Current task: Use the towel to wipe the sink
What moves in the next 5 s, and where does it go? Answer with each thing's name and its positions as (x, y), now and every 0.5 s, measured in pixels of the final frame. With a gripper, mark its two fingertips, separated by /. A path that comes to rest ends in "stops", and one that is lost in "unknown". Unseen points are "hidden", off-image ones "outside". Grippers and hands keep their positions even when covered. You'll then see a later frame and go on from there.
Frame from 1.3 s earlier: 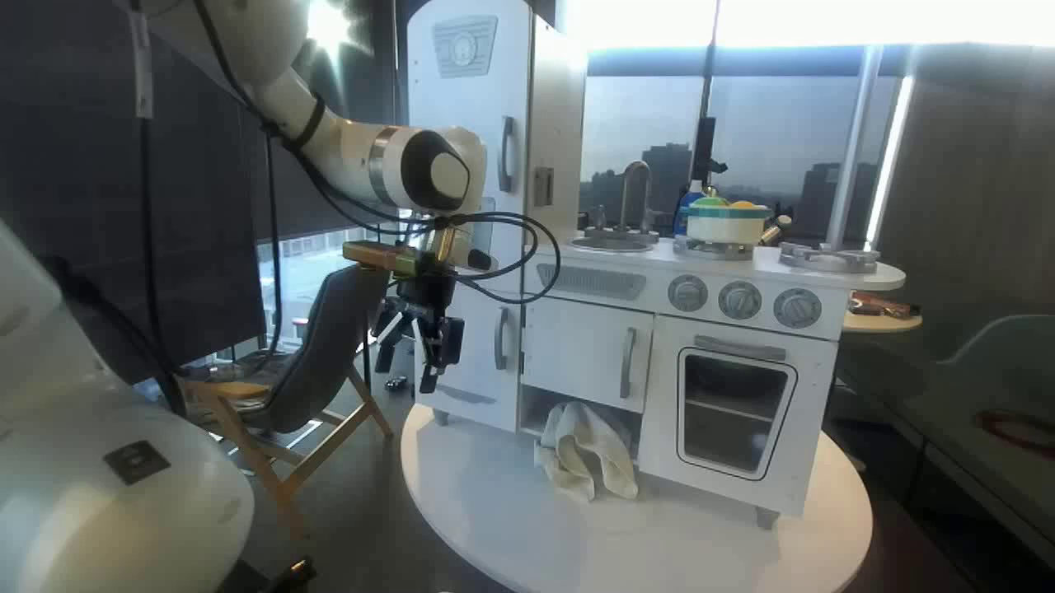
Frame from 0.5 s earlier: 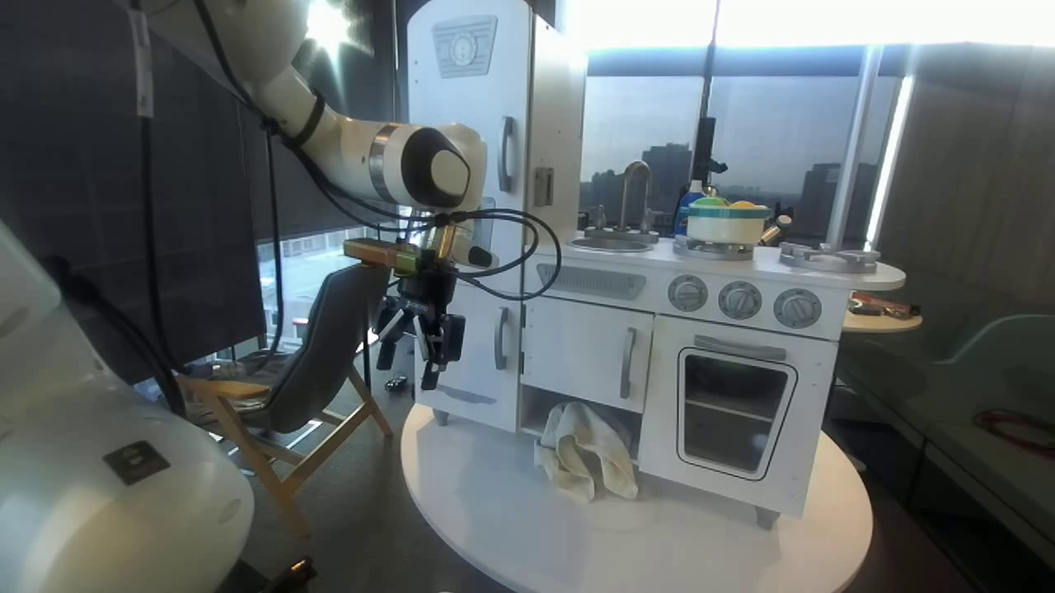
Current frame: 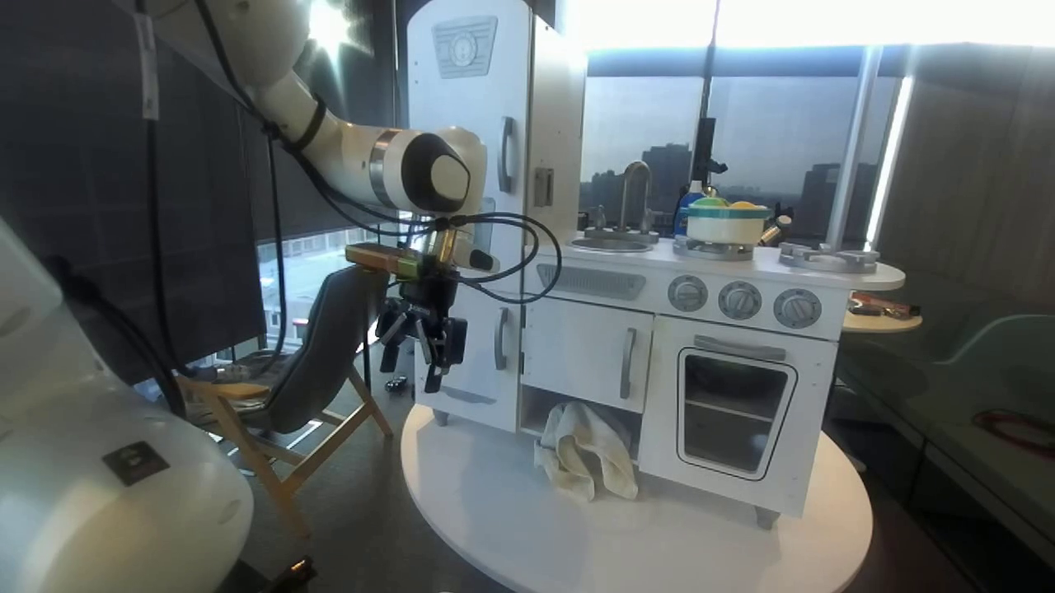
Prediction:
white towel: (585, 450) (585, 450) (585, 450) (585, 450) (585, 450) (585, 450) (585, 450) (585, 450) (579, 457) (561, 454) (538, 443)
gripper: (433, 393)/(391, 376) (473, 418)/(439, 398) (501, 449)/(471, 429) (545, 436)/(514, 415) (555, 433)/(523, 412) (565, 475)/(532, 452) (582, 481)/(548, 461) (577, 482)/(559, 473) (563, 483)/(559, 481) (538, 488)/(533, 484) (522, 440)/(519, 437)

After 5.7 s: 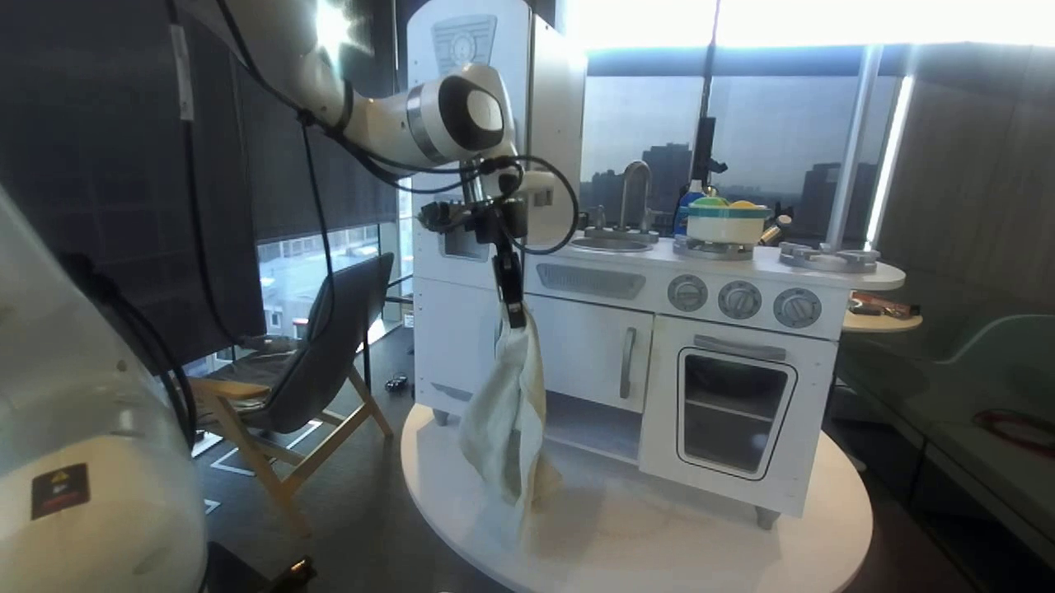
white towel: (508, 428) (541, 336) (571, 253) (572, 242) (572, 260) (570, 270) (570, 272) (570, 276) stops
gripper: (520, 327)/(520, 325) (556, 212)/(554, 212) (578, 124)/(574, 125) (596, 126)/(591, 127) (618, 172)/(613, 172) (597, 187)/(592, 187) (593, 184)/(587, 185) (604, 197)/(596, 197) (609, 194)/(575, 194) (606, 175)/(559, 175) (606, 180)/(558, 180)

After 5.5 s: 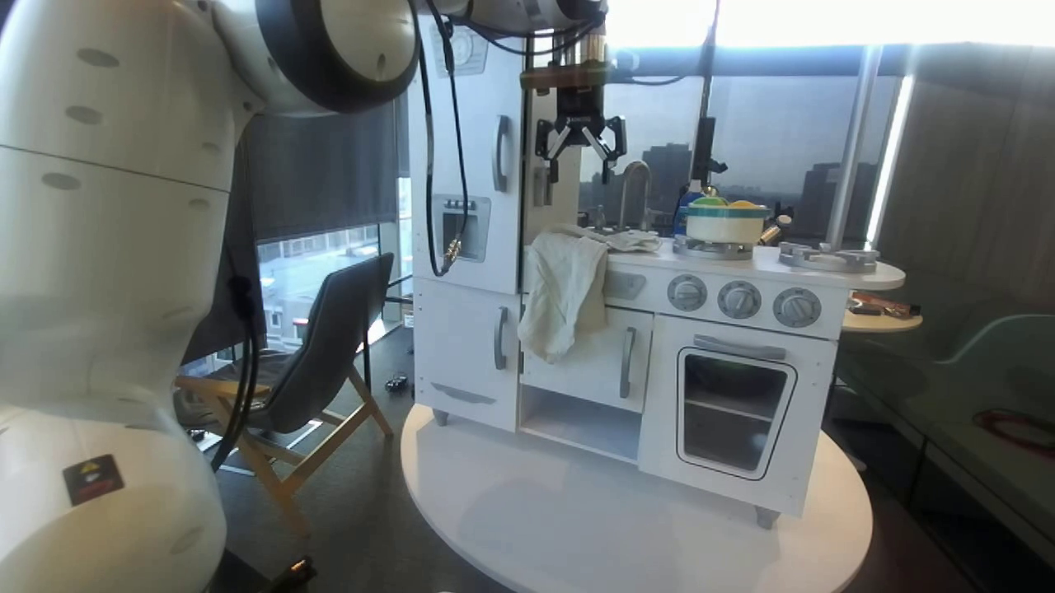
white toy fridge door with dispenser: (467, 143) (467, 143) (467, 143) (467, 143) (467, 143) (467, 143) (467, 143) (465, 144) (463, 145) (460, 145) (439, 146)
gripper: (605, 185)/(557, 185) (599, 186)/(552, 184) (599, 190)/(552, 187) (616, 188)/(568, 187) (648, 208)/(599, 205) (637, 243)/(591, 235) (627, 252)/(582, 243) (610, 260)/(590, 256) (606, 240)/(602, 240) (612, 196)/(607, 195) (638, 184)/(613, 185)

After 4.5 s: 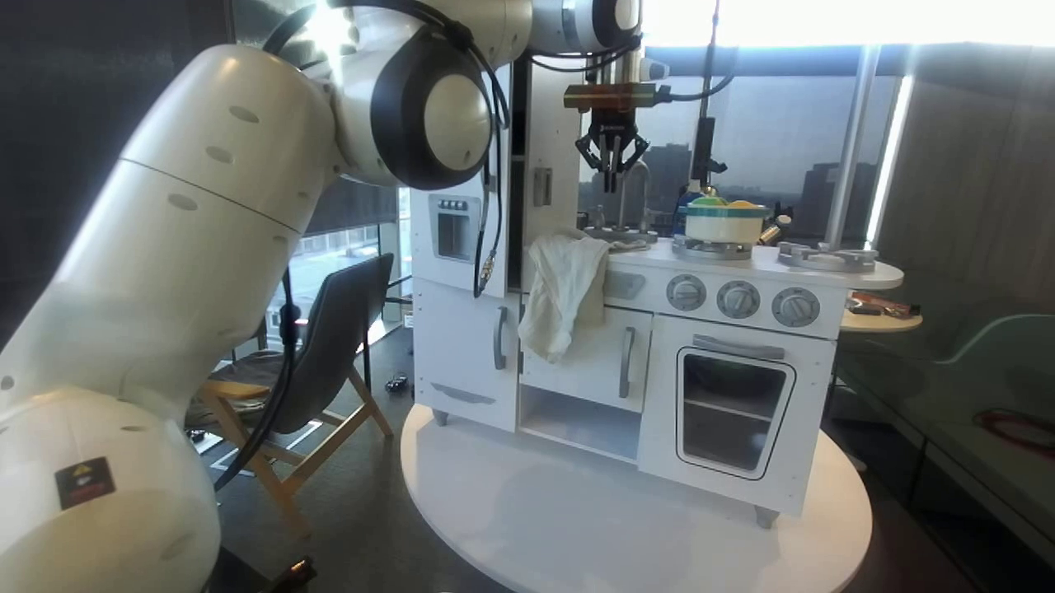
white towel: (567, 285) (567, 285) (567, 285) (567, 285) (567, 285) (568, 284) (574, 283) (586, 280) (598, 273) (607, 238) (621, 220)
white toy fridge door with dispenser: (460, 145) (437, 146) (415, 146) (387, 145) (360, 142) (344, 137) stops
gripper: (614, 193)/(609, 193) (642, 183)/(615, 185) (687, 180)/(635, 185) (658, 185)/(606, 181) (639, 231)/(590, 223) (629, 255)/(583, 251) (612, 250)/(592, 249) (606, 246)/(600, 246) (622, 230)/(616, 229) (624, 189)/(618, 189) (633, 182)/(627, 183)

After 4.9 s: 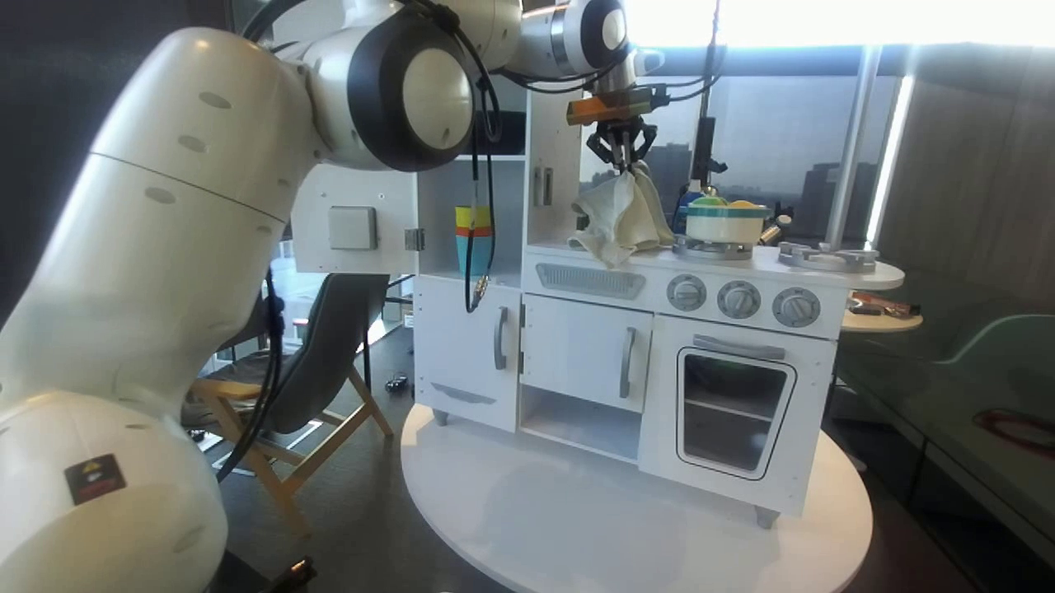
white towel: (622, 219) (618, 229) (615, 239) (613, 245) (613, 245) (613, 245) (580, 252) (580, 250) (587, 247) (592, 243) (593, 234)
gripper: (631, 181)/(626, 181) (642, 205)/(636, 205) (629, 253)/(623, 253) (618, 268)/(612, 268) (609, 269)/(603, 269) (630, 268)/(624, 268) (595, 263)/(589, 262) (611, 266)/(605, 266) (626, 257)/(620, 257) (604, 240)/(598, 239) (612, 212)/(606, 212)

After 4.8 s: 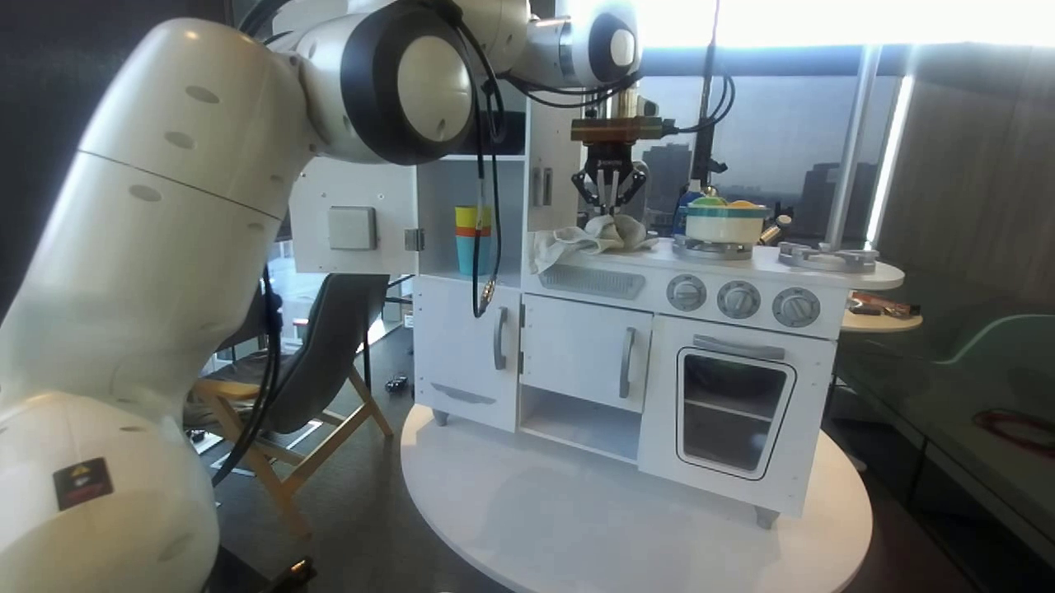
white towel: (593, 241) (595, 223) (615, 184) (602, 183) (599, 198) (604, 249) (594, 303) (580, 356) (568, 404) (558, 451) (554, 509)
gripper: (610, 228)/(604, 228) (615, 182)/(609, 183) (615, 126)/(609, 127) (604, 126)/(598, 127) (602, 133)/(596, 134) (612, 208)/(607, 209) (620, 211)/(614, 213) (604, 286)/(599, 286) (583, 337)/(578, 336) (572, 369)/(564, 366) (586, 352)/(555, 340)

